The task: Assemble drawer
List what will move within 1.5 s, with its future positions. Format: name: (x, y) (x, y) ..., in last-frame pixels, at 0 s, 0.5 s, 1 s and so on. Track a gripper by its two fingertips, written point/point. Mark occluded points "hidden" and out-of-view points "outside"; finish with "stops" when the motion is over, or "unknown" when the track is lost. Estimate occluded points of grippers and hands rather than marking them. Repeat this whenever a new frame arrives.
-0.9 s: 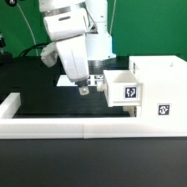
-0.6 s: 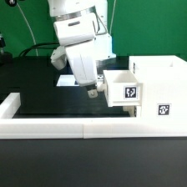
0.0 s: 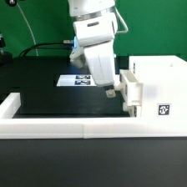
white drawer with knob: (141, 87) (149, 87) (151, 87) (152, 87)
gripper: (112, 95)/(111, 83) (118, 94)/(117, 82) (121, 94)/(121, 82) (121, 94)/(120, 82)

